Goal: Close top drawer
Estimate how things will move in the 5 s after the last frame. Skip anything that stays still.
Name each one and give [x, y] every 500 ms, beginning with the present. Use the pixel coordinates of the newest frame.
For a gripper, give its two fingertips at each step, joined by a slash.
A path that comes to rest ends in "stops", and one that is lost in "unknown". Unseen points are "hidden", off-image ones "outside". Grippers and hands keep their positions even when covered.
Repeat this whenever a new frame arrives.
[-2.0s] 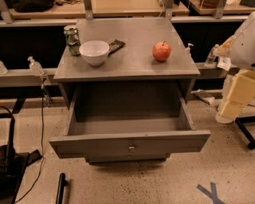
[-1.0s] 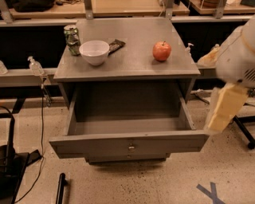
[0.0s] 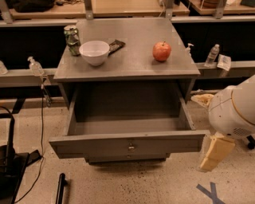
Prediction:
gray drawer with metal knob: [129, 121] [129, 121] [129, 121] [129, 121] [129, 121] [129, 120] [129, 118] [129, 114] [128, 110] [128, 106] [128, 105]
robot gripper with yellow fingers: [191, 98]/[202, 170] [184, 104]/[191, 167] [172, 114]/[172, 165] [172, 111]/[168, 162] [167, 107]/[164, 156] [161, 101]/[159, 148] [154, 94]/[154, 140] [154, 89]/[151, 132] [154, 86]/[150, 127] [154, 79]/[149, 118] [154, 80]/[148, 116]

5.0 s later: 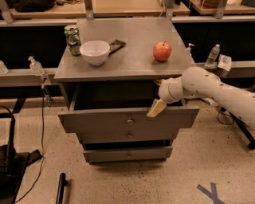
gray drawer with metal knob: [128, 105] [128, 105] [128, 105] [128, 105] [128, 105] [128, 105] [128, 105] [128, 100] [128, 98] stops
robot gripper with yellow fingers: [154, 80]/[148, 116] [155, 88]/[150, 119] [156, 96]/[152, 123] [158, 104]/[155, 128] [158, 111]/[156, 128] [157, 118]/[156, 124] [150, 121]/[151, 123] [147, 117]/[148, 120] [143, 115]/[144, 117] [145, 115]/[145, 117] [146, 114]/[147, 116]

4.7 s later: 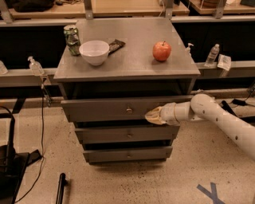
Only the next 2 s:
robot gripper with yellow fingers: [145, 116]/[146, 118] [147, 114]/[147, 116] [149, 112]/[149, 114] [150, 110]/[150, 112] [154, 110]/[154, 112]

